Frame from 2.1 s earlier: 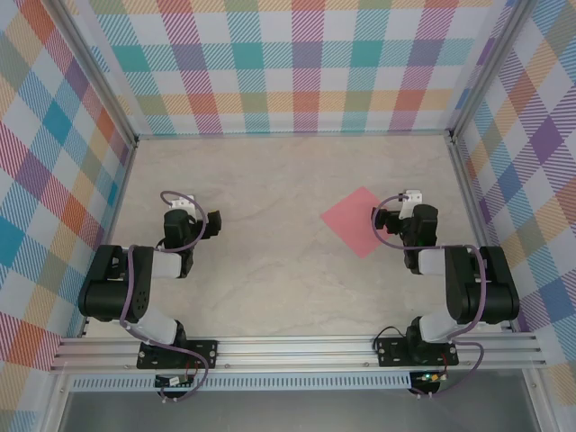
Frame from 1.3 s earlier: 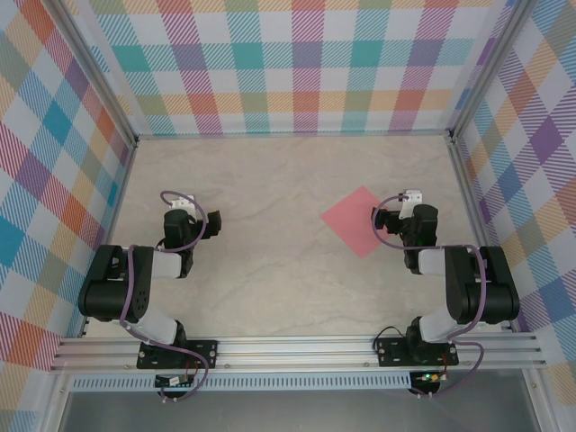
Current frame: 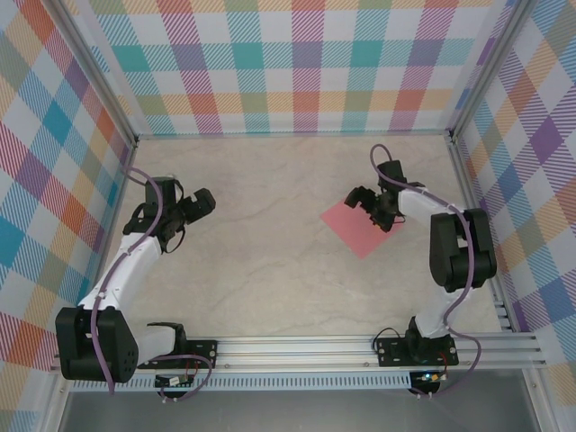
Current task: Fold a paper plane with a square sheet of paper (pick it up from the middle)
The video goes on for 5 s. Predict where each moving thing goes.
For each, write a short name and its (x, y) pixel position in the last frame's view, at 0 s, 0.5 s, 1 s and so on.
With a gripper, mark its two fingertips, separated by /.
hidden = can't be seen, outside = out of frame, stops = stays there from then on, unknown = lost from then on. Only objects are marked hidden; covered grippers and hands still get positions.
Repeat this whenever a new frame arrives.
pink paper sheet: (363, 221) (356, 221) (337, 261) (337, 261) (337, 260) (337, 259) (337, 261) (338, 261) (331, 258) (303, 243) (307, 246)
robot's left gripper: (181, 213)/(208, 199) (183, 217)/(210, 203) (186, 217)/(214, 203) (187, 220)/(215, 206) (188, 221)/(216, 207) (188, 222)/(216, 209) (189, 222)/(217, 208) (193, 224)/(220, 210) (217, 233)/(235, 219) (245, 234)/(258, 224) (274, 243)/(281, 238)
robot's right gripper: (350, 205)/(373, 222) (326, 201)/(351, 213) (303, 252)/(333, 255) (323, 249)/(354, 254) (320, 255)/(350, 262) (324, 255)/(350, 262) (324, 254)/(355, 261) (322, 262)/(351, 270) (326, 260)/(337, 264) (294, 242)/(301, 245) (306, 251)/(314, 255)

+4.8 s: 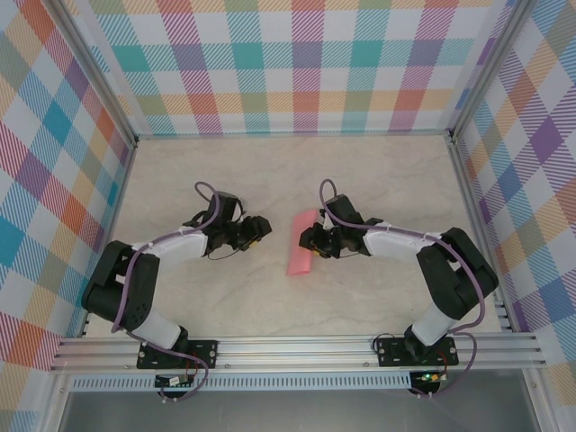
pink paper sheet: (302, 241) (314, 252) stops
robot's left gripper: (261, 238)/(271, 231) (287, 243)/(292, 240) (289, 245)/(294, 241) (289, 244)/(295, 241) (292, 245)/(298, 241) (296, 245)/(301, 242) (298, 245)/(302, 242) (301, 247)/(303, 246) (305, 247)/(306, 247) stops
robot's right gripper: (299, 245)/(306, 249) (312, 253)/(326, 259) (319, 253)/(336, 258) (317, 253)/(334, 260) (315, 253)/(335, 260) (314, 255)/(335, 261) (314, 257)/(336, 263) (314, 257)/(336, 263) (314, 257)/(336, 263) (314, 257)/(336, 263) (316, 248)/(338, 255)

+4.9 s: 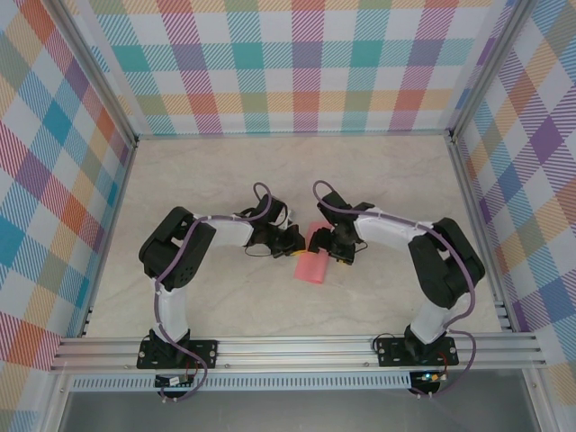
robot's right gripper: (315, 252)/(336, 259) (310, 245)/(318, 248) (314, 252)/(320, 255) (317, 244)/(322, 247) (317, 246)/(322, 249) (316, 246)/(321, 249) (315, 246)/(320, 249) (317, 240)/(322, 243) (318, 234)/(321, 236) (326, 216)/(330, 219) (319, 236)/(322, 238)

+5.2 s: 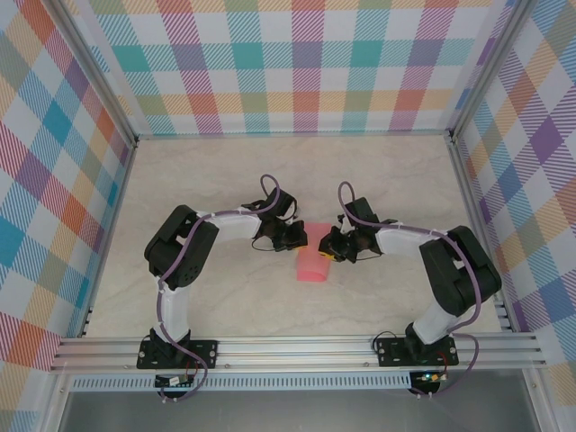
robot's left gripper: (304, 246)/(304, 246) (304, 246)/(304, 246) (304, 246)/(304, 246) (304, 246)/(304, 246) (304, 246)/(304, 246) (304, 246)/(304, 246) (304, 246)/(304, 246) (281, 245)/(290, 242) (273, 263)/(284, 258) (275, 270)/(288, 262) (278, 269)/(291, 262)
robot's right gripper: (319, 251)/(322, 253) (322, 266)/(325, 267) (317, 260)/(320, 262) (314, 272)/(318, 273) (322, 271)/(326, 272) (316, 236)/(319, 237) (336, 221)/(339, 223) (315, 246)/(321, 248) (311, 255)/(316, 257) (306, 253)/(312, 256) (305, 243)/(312, 246)

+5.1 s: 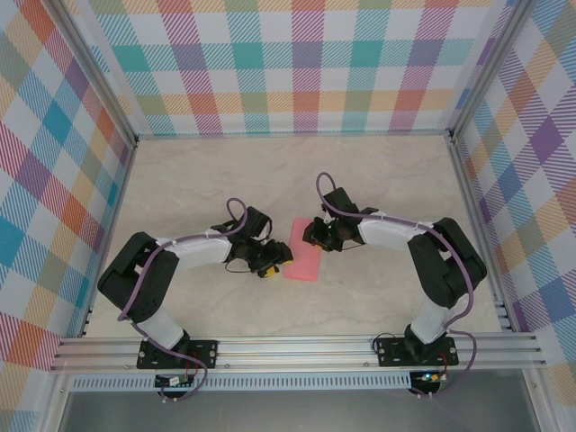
robot's left gripper: (279, 270)/(291, 262) (280, 274)/(293, 266) (284, 274)/(297, 266) (289, 268)/(300, 261) (295, 258)/(306, 253) (299, 258)/(307, 254) (300, 259)/(306, 255) (300, 257)/(304, 255) (300, 257)/(303, 255) (300, 257)/(304, 255) (308, 253)/(311, 251)
robot's right gripper: (306, 240)/(312, 243) (311, 239)/(318, 242) (311, 239)/(318, 242) (311, 239)/(318, 242) (311, 239)/(318, 242) (312, 238)/(318, 242) (318, 235)/(325, 238) (312, 256)/(319, 259) (309, 260)/(315, 264) (311, 259)/(313, 261) (314, 258)/(316, 259)

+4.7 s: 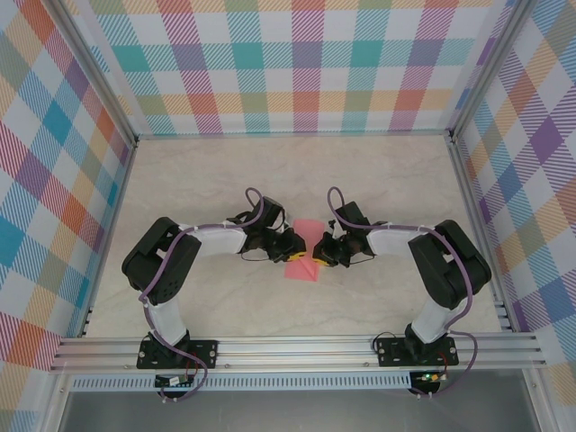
robot's right gripper: (313, 259)/(314, 260) (316, 259)/(317, 259) (317, 259)/(318, 259) (318, 258)/(320, 258) (319, 257)/(320, 258) (319, 256)/(321, 257) (318, 255)/(320, 256) (319, 256)/(320, 256) (320, 254)/(321, 254) stops

